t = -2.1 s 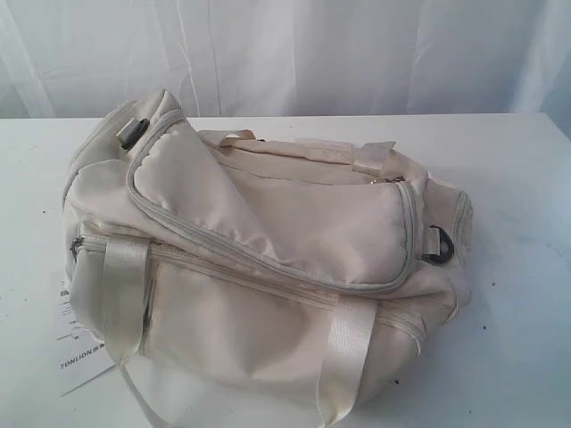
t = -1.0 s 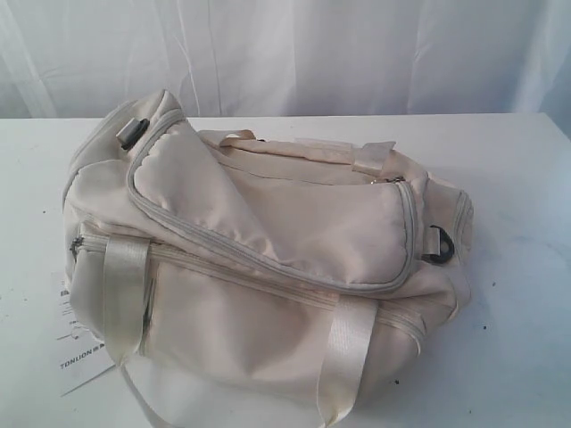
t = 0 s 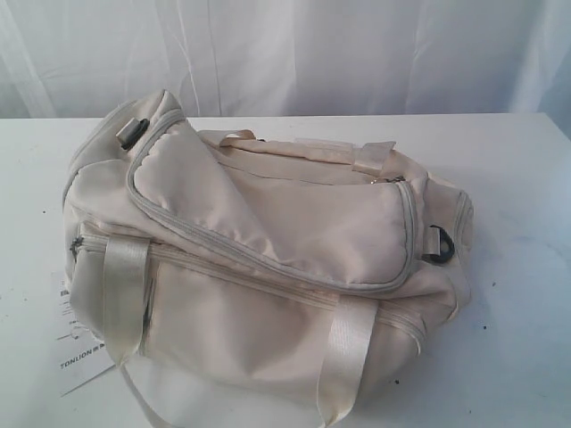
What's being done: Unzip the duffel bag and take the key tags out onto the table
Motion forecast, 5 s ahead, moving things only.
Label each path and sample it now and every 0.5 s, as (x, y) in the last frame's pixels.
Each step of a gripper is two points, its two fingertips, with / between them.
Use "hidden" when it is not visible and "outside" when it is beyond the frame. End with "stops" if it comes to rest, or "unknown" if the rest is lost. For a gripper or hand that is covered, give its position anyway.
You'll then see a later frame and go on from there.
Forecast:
robot's left gripper: outside outside outside outside (20, 200)/(23, 201) (158, 141)/(160, 141) (320, 157)/(323, 159) (372, 152)/(382, 180) (363, 140)/(377, 172) (369, 141)/(383, 172) (367, 160)/(375, 180)
robot's right gripper: outside outside (547, 169)/(547, 169) (429, 114)/(429, 114) (369, 122)/(395, 130) (350, 156)/(387, 169) (361, 120)/(361, 120) (366, 97)/(366, 97) stops

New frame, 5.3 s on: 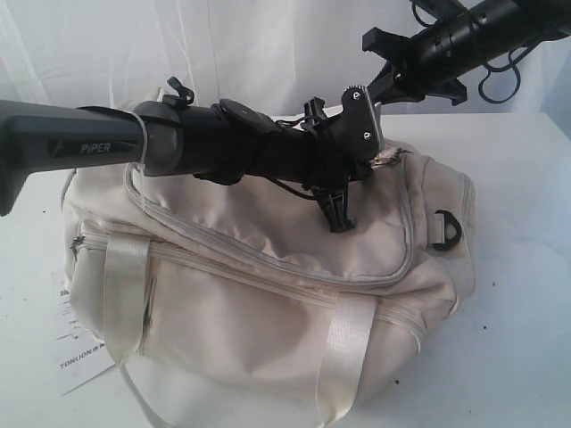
robot's left gripper: (370, 167)/(372, 173) (394, 158)/(396, 163) (392, 187)/(394, 191) (388, 242)/(390, 246) (380, 290)/(381, 294) (362, 302)/(363, 306) (391, 293)/(392, 296) (417, 278)/(419, 280) (420, 275)/(422, 278) (420, 274)/(422, 277) (397, 323)/(399, 325)
robot's right gripper: (364, 101)/(364, 101) (364, 99)/(364, 99) (363, 98)/(363, 98) (363, 98)/(363, 99) (363, 99)/(363, 99) (363, 99)/(363, 99) (369, 90)/(407, 109) (402, 126)/(439, 141) (388, 220)/(428, 234) (406, 218)/(409, 219) (406, 219)/(409, 220)

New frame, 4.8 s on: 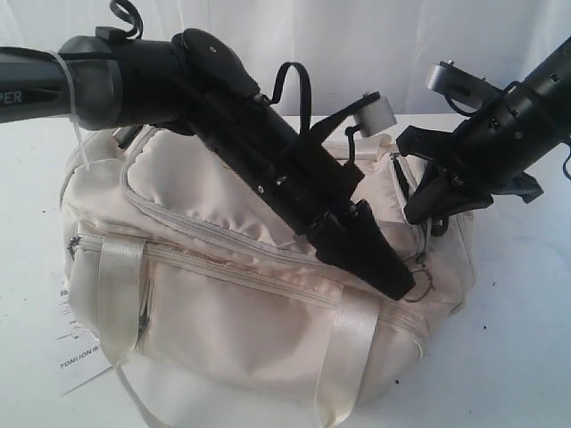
robot's left gripper: (411, 291)/(413, 293) (396, 320)/(399, 323) (342, 298)/(344, 301) (278, 296)/(280, 299) (247, 300)/(249, 302) (310, 277)/(312, 279) (334, 310)/(335, 312) (329, 322)/(331, 325) (329, 326)/(330, 329) (300, 352)/(301, 356) (275, 355)/(277, 358)
robot's right gripper: (406, 218)/(409, 218) (406, 219)/(409, 220) (406, 219)/(409, 219) (403, 219)/(406, 220) (396, 221)/(399, 222) (383, 203)/(407, 211) (384, 152)/(423, 169) (368, 223)/(407, 253) (369, 235)/(393, 255) (382, 245)/(385, 248) (391, 256)/(395, 259)

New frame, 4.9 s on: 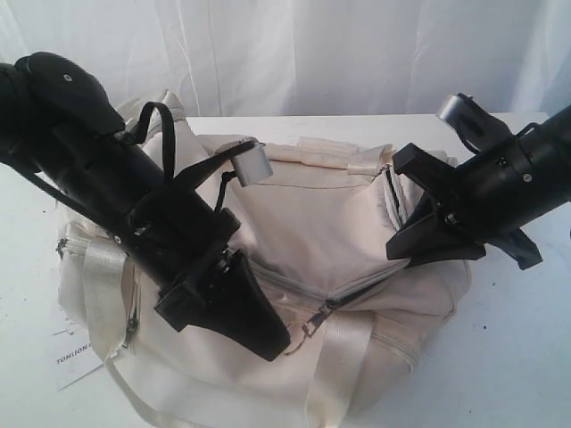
robot's left gripper: (281, 356)/(282, 360) (253, 341)/(255, 345) (225, 324)/(227, 328) (310, 298)/(312, 301) (381, 338)/(385, 342) (425, 315)/(429, 319) (384, 335)/(388, 339) (334, 334)/(337, 338) (272, 290)/(275, 294) (222, 276)/(224, 279) (119, 229)/(121, 233)

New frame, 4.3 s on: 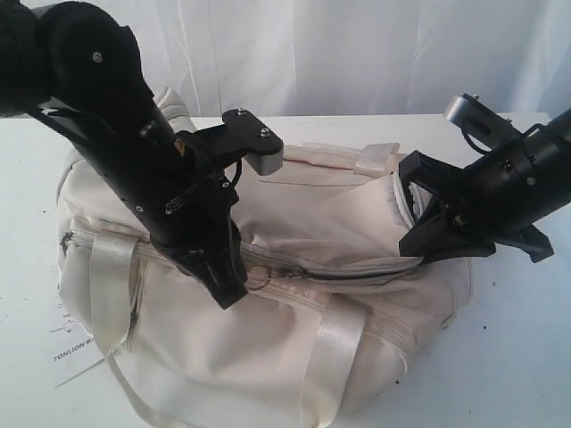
robot's left gripper: (240, 277)/(243, 280) (165, 251)/(168, 254) (59, 200)/(62, 203) (36, 179)/(39, 182) (71, 204)/(73, 207) (74, 202)/(76, 205) (74, 203)/(76, 206) (53, 191)/(55, 194) (57, 186)/(59, 189) (84, 164)/(87, 167) (120, 117)/(123, 120)
robot's right gripper: (402, 253)/(406, 256) (402, 253)/(406, 256) (402, 253)/(406, 255) (403, 247)/(407, 248) (360, 198)/(401, 212) (339, 63)/(382, 79) (195, 169)/(237, 114) (166, 232)/(201, 174) (150, 241)/(176, 203) (183, 275)/(186, 271) (184, 276)/(186, 272)

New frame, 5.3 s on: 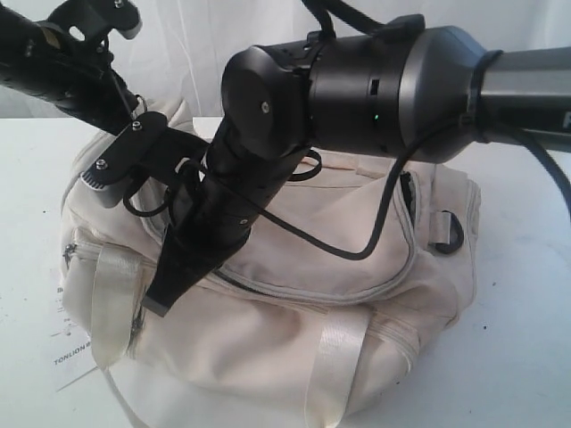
robot's left gripper: (135, 101)/(138, 103) (172, 80)/(175, 82) (156, 68)/(180, 84) (97, 52)/(109, 59) outside (32, 253)/(35, 255) (48, 243)/(52, 244) (50, 242)/(54, 244) (53, 243)/(56, 244) (55, 243)/(58, 244) (63, 242)/(66, 244)
robot's right gripper: (180, 276)/(182, 272) (180, 276)/(182, 272) (180, 284)/(182, 281) (170, 300)/(176, 292) (155, 310)/(194, 266) (212, 289)/(241, 240) (190, 265)/(215, 227) (187, 251)/(213, 215) (248, 258)/(289, 200) (229, 304)/(269, 247) (265, 265)/(297, 210)

